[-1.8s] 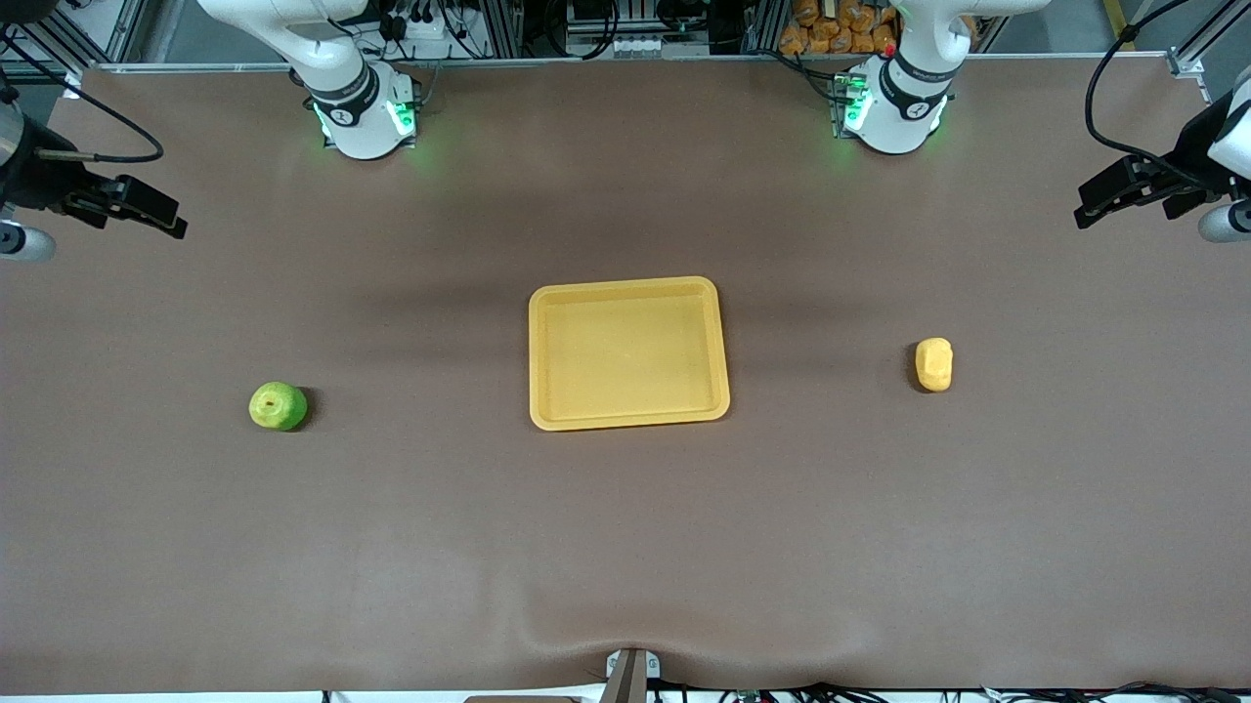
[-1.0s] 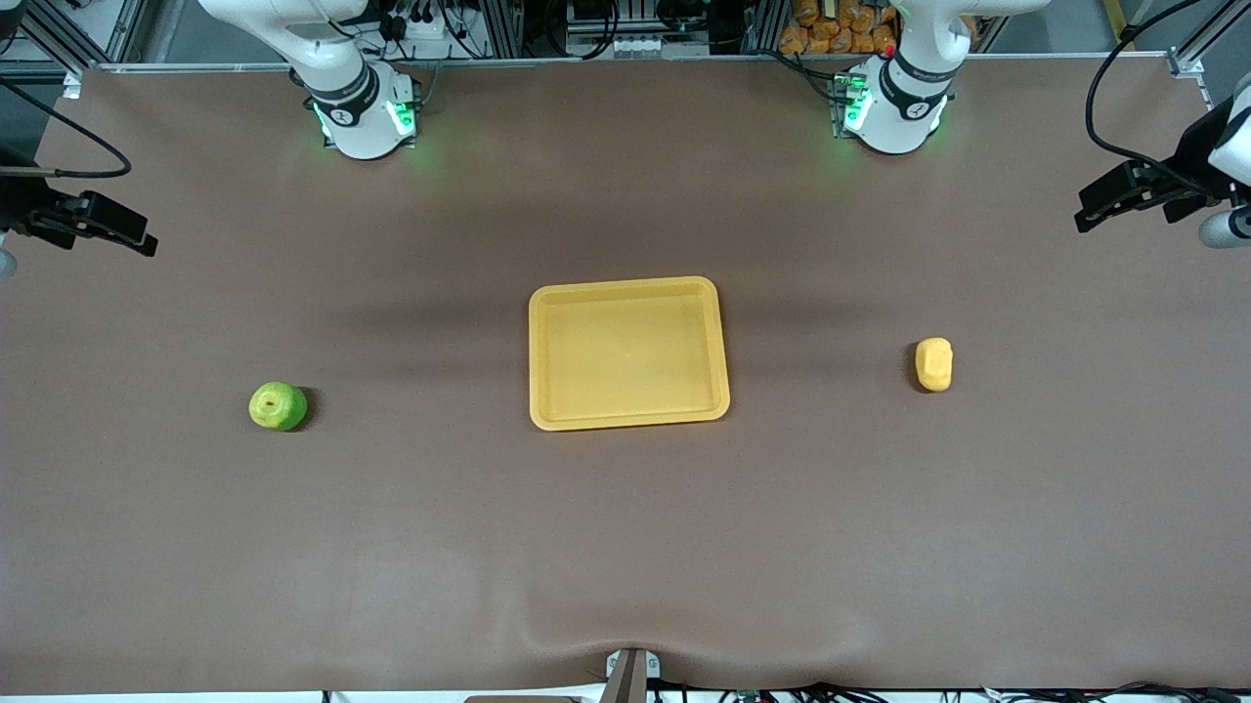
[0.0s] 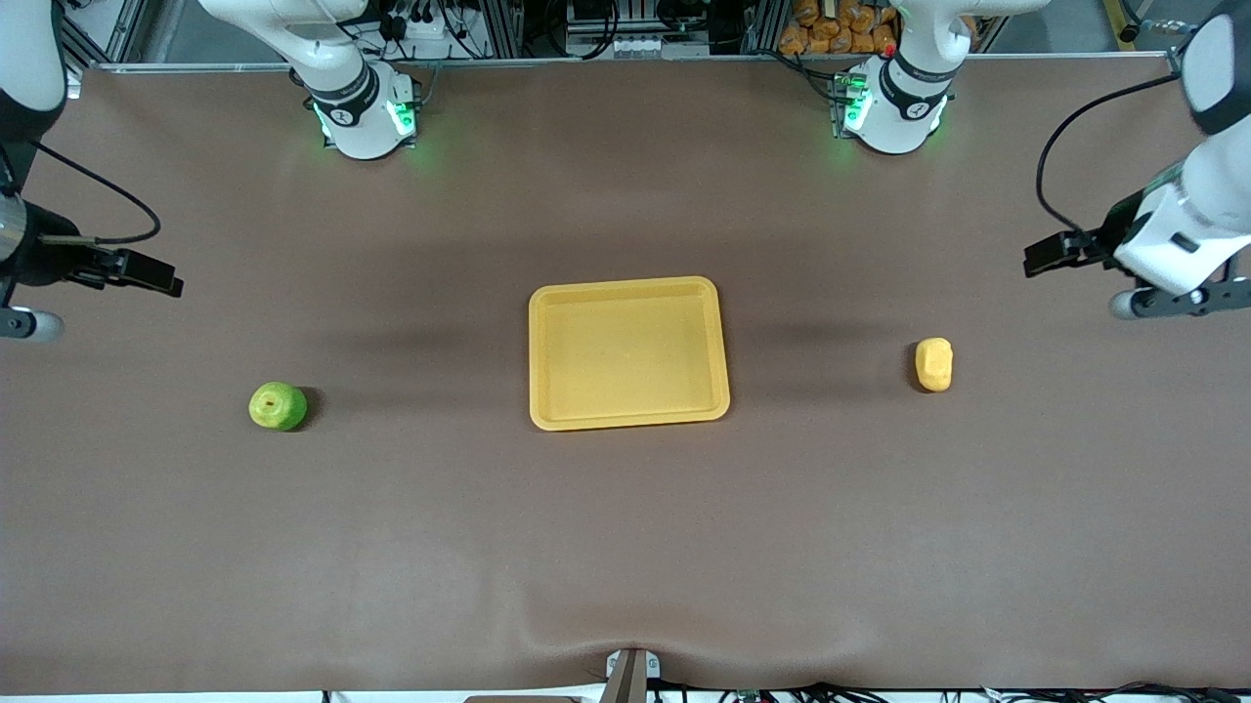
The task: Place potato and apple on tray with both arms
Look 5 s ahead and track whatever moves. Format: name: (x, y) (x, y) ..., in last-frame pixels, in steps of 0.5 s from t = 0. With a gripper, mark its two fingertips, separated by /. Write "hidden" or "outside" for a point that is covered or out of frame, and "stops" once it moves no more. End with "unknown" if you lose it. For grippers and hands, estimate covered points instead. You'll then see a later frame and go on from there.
yellow potato: (934, 363) (934, 363) (934, 363) (934, 363) (934, 363) (934, 363) (934, 364) (933, 366) (932, 367) (917, 366) (892, 363)
robot's left gripper: (1034, 275)/(1106, 266) (993, 302)/(1058, 295) (959, 326)/(1019, 322) (937, 351)/(992, 347) (924, 369)/(977, 368) (916, 375)/(968, 374) (914, 373)/(964, 374) (920, 373)/(957, 374) (924, 374)/(952, 375) (920, 378)/(950, 380) (900, 367)/(930, 367)
robot's right gripper: (109, 283)/(179, 289) (122, 311)/(191, 308) (130, 352)/(198, 343) (167, 400)/(227, 390) (220, 409)/(273, 401) (244, 404)/(293, 397) (244, 413)/(294, 405) (244, 418)/(294, 408) (238, 423)/(289, 413) (240, 427)/(291, 417) (250, 422)/(299, 413)

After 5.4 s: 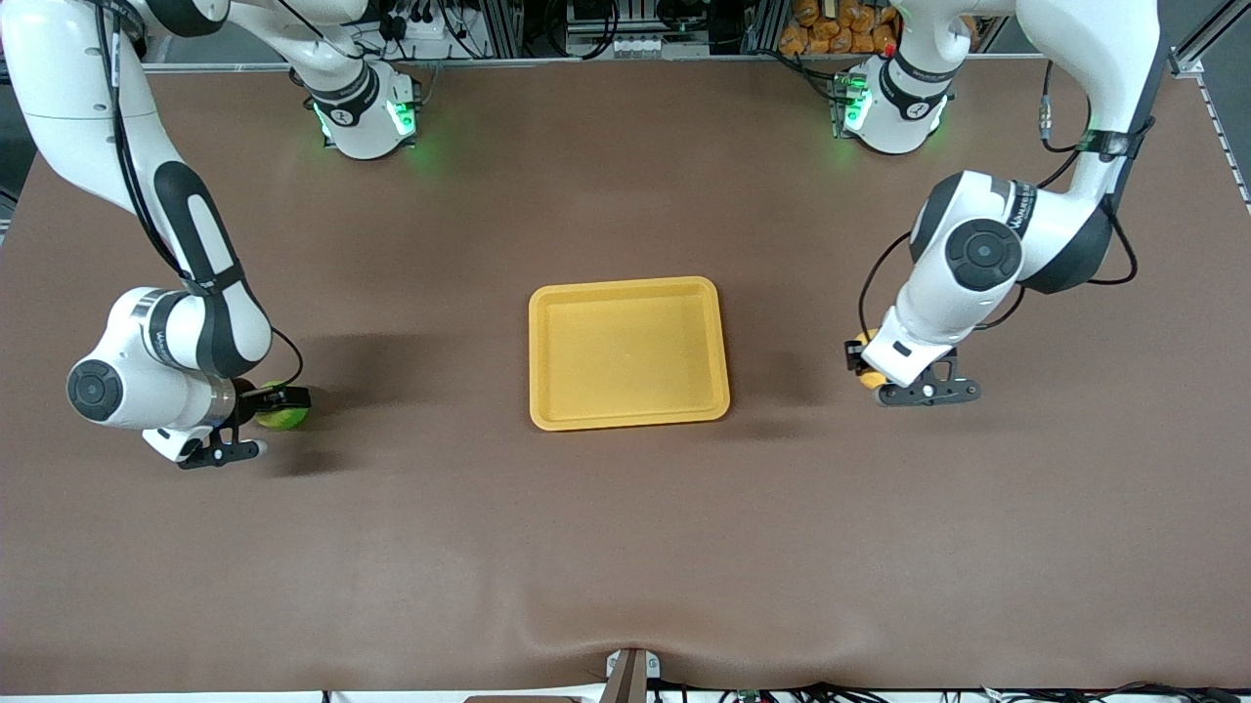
green apple: (279, 406) (268, 412) (257, 421) (261, 431) (320, 420) (459, 399) (518, 377) (547, 364) (569, 353) stops
yellow potato: (874, 361) (804, 359) (740, 357) (702, 357) stops
robot's left gripper: (864, 373)/(896, 370) (797, 366)/(826, 359) (739, 368)/(768, 360) (704, 366)/(732, 358) (692, 366)/(718, 359) (686, 367)/(718, 359) (700, 400)/(751, 383) (771, 412)/(828, 388) (832, 392)/(893, 367) (937, 360)/(1005, 338) (1026, 303)/(1103, 283)
robot's right gripper: (259, 411)/(307, 401) (251, 421)/(294, 410) (240, 425)/(283, 413) (231, 442)/(277, 427) (299, 436)/(341, 402) (450, 421)/(482, 377) (518, 388)/(543, 349) (536, 376)/(561, 338) (554, 365)/(578, 326) (554, 368)/(581, 324) (548, 374)/(577, 330)

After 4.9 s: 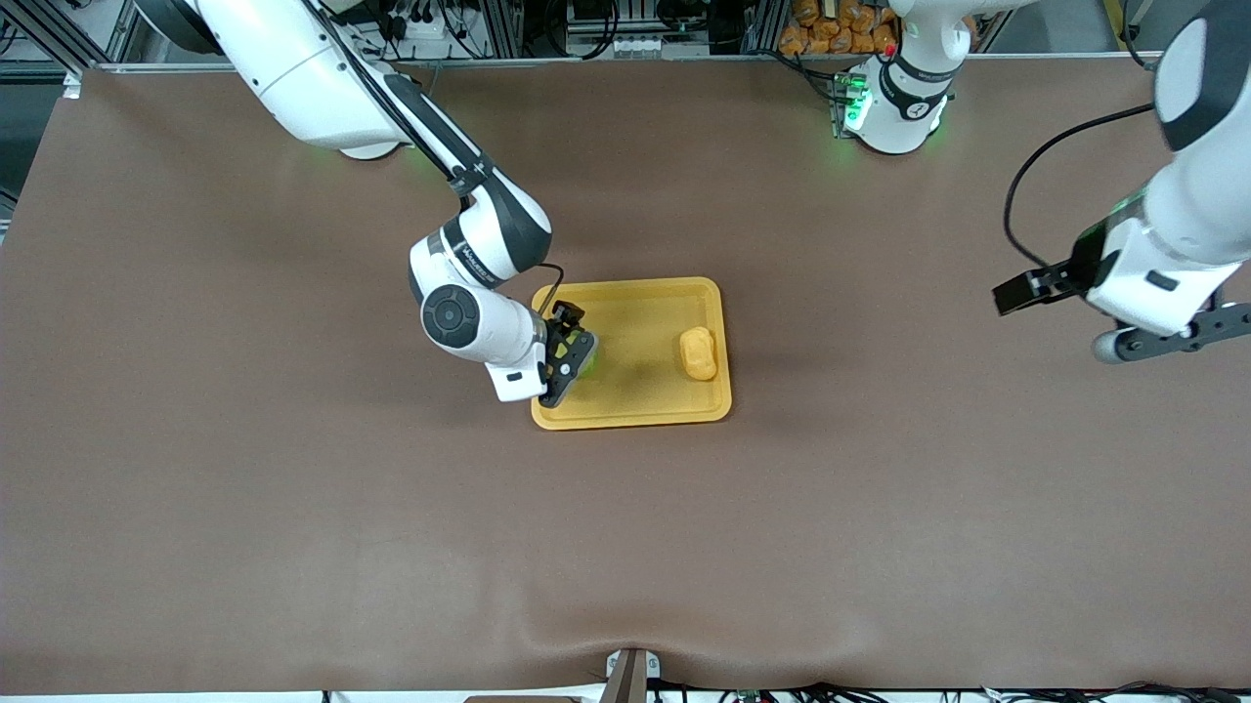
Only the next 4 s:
robot's left gripper: (1013, 308)/(1089, 288) (1102, 275)/(1186, 257) (1128, 255)/(1217, 239) (1159, 244)/outside (1162, 229)/outside (1160, 221)/(1249, 210) (1149, 225)/(1235, 210) (1142, 226)/(1227, 211) (1139, 227)/(1225, 212)
robot's right gripper: (552, 372)/(580, 327) (437, 398)/(478, 353) (287, 363)/(339, 319) (119, 272)/(192, 253) (76, 213)/(150, 212) (69, 247)/(147, 248) (60, 262)/(138, 260) (52, 262)/(131, 260) (47, 261)/(127, 259)

